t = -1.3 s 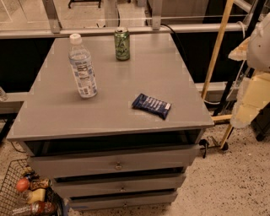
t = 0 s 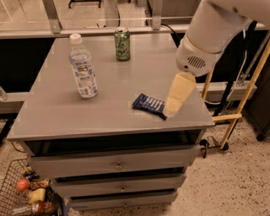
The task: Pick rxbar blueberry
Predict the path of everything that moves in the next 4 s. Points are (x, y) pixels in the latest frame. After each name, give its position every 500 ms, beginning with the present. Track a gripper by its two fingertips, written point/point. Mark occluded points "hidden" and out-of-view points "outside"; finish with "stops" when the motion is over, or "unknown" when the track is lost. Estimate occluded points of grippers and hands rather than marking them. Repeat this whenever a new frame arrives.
robot gripper: (169, 115)/(182, 70) (160, 118)/(173, 74) (152, 121)/(163, 78) (148, 124)/(158, 84) (145, 124)/(155, 86) (144, 123)/(154, 89) (144, 121)/(153, 92) (146, 114)/(152, 97) (148, 109)/(153, 98)

